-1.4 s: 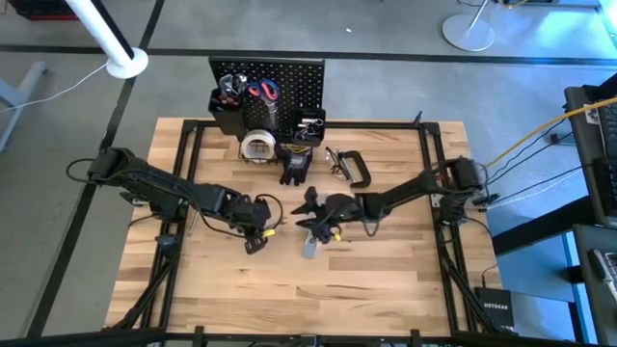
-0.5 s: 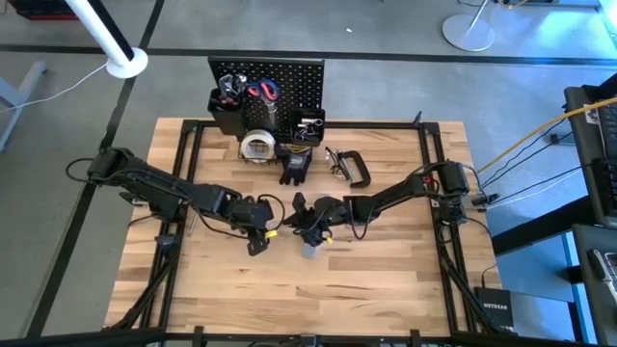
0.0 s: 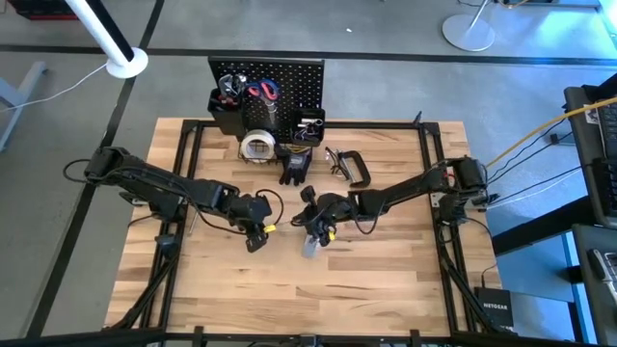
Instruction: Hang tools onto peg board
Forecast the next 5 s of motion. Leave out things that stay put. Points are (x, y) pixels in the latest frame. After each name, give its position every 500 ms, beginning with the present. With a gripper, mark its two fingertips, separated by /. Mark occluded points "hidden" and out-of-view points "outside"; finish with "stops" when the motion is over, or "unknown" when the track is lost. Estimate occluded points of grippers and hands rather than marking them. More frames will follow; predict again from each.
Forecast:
small red-handled tool: (286, 223) (289, 221) (292, 219) (294, 218) (296, 217) (287, 194) (271, 160) (255, 124) (238, 89) (234, 92) (231, 95)
robot's left gripper: (265, 230)/(266, 232) (282, 219)/(284, 228) (294, 215)/(296, 225) (294, 216)/(294, 220) (295, 218)/(295, 218) (286, 201)/(286, 201) (258, 129)/(258, 129) (234, 85)/(234, 85) (238, 89)/(239, 89) (237, 92)/(241, 94) (231, 97)/(240, 105)
robot's right gripper: (294, 220)/(293, 219) (300, 221)/(300, 220) (297, 220)/(297, 219) (297, 220)/(297, 218) (298, 222)/(297, 216) (330, 215)/(329, 208) (339, 221)/(340, 214) stops

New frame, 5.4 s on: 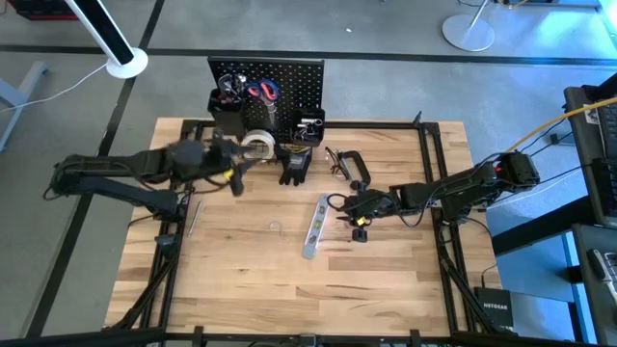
robot's left gripper: (257, 146)/(261, 156) (249, 185)/(254, 192) (231, 206)/(237, 211) (209, 220)/(216, 225) (200, 217)/(207, 222) (196, 216)/(203, 222) (194, 213)/(199, 219) (196, 211)/(202, 217) (194, 219)/(198, 226) (184, 222)/(184, 223) (182, 221)/(182, 221)

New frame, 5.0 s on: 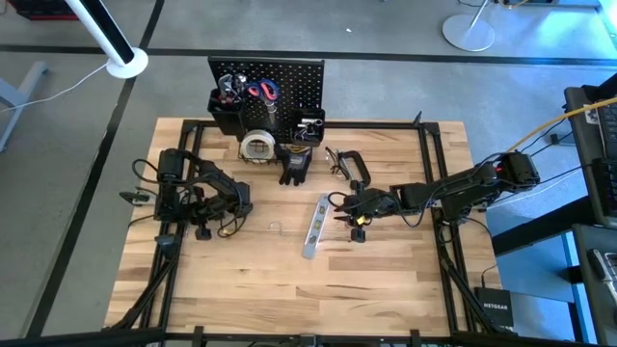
thin metal tool: (188, 219) (189, 218) (200, 214) (210, 210) (221, 204) (232, 199) (225, 203) (226, 205) (235, 207) (249, 195) (258, 170)
robot's left gripper: (182, 221)/(182, 221) (186, 221)/(186, 221) (187, 223)/(187, 223) (205, 222)/(205, 222) (224, 210)/(224, 210) (243, 196)/(244, 204) (237, 204)/(238, 211) (238, 207)/(238, 208) (246, 206)/(246, 207) (256, 199)/(256, 200) (259, 169)/(259, 169)

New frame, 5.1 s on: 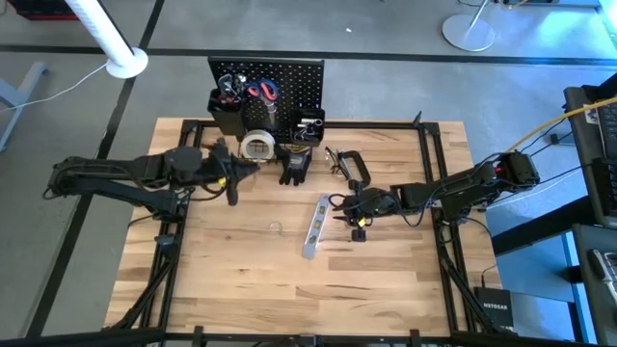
thin metal tool: (259, 165) (256, 151) (253, 137) (250, 123) (231, 96) (233, 91) (230, 93) stops
robot's left gripper: (259, 166)/(260, 167) (259, 149)/(259, 150) (255, 135)/(255, 136) (248, 121)/(249, 122) (224, 93)/(226, 94) (227, 99)/(228, 100) (225, 102)/(234, 107) (253, 163)/(258, 174) (276, 194)/(282, 204) (289, 205)/(294, 215) (302, 214)/(305, 225)
robot's right gripper: (333, 217)/(333, 211) (327, 215)/(327, 208) (326, 215)/(326, 208) (327, 218)/(327, 211) (330, 220)/(330, 214) (331, 222)/(331, 215) (331, 222)/(331, 215) (331, 222)/(331, 215) (326, 217)/(325, 210) (321, 215)/(320, 208) (323, 225)/(321, 218)

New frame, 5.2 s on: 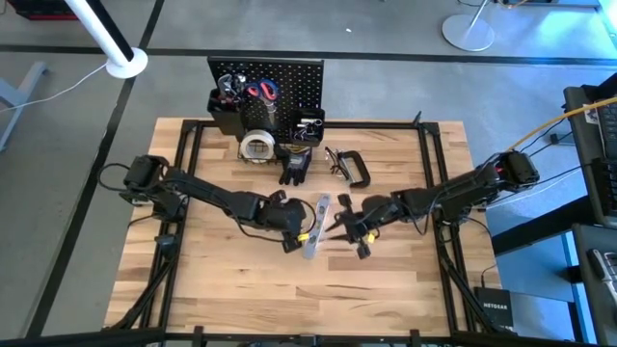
robot's left gripper: (299, 215)/(302, 226) (277, 216)/(281, 226) (273, 216)/(277, 226) (272, 217)/(275, 227) (275, 222)/(275, 223) (276, 225)/(276, 225) (282, 230)/(282, 230) (285, 222)/(285, 222) (282, 216)/(282, 216) (284, 214)/(284, 214) (287, 193)/(287, 193)
robot's right gripper: (327, 238)/(325, 231) (337, 241)/(335, 234) (335, 235)/(334, 228) (335, 235)/(334, 228) (336, 235)/(334, 228) (336, 235)/(334, 228) (336, 235)/(335, 228) (332, 230)/(331, 223) (330, 231)/(328, 221) (325, 231)/(323, 218) (305, 217)/(307, 202)

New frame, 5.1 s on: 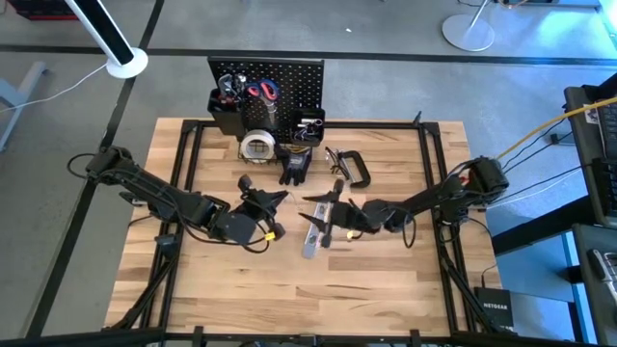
small metal hook: (291, 196) (291, 195) (291, 195) (302, 183) (305, 163) (304, 131) (305, 125) stops
robot's left gripper: (287, 192)/(287, 192) (286, 191)/(286, 191) (286, 190)/(288, 194) (261, 200)/(266, 212) (269, 213)/(273, 225) (273, 214)/(275, 224) (272, 212)/(275, 221) (273, 211)/(275, 221) (274, 212)/(276, 222) (289, 218)/(292, 227) (311, 238)/(313, 246)
robot's right gripper: (300, 213)/(303, 198) (293, 206)/(296, 198) (296, 197)/(297, 197) (308, 187)/(308, 187) (308, 169)/(308, 169) (312, 129)/(312, 128) (310, 120)/(311, 119) (310, 127)/(316, 115) (338, 204)/(336, 189) (330, 224)/(328, 210) (324, 212)/(323, 200)

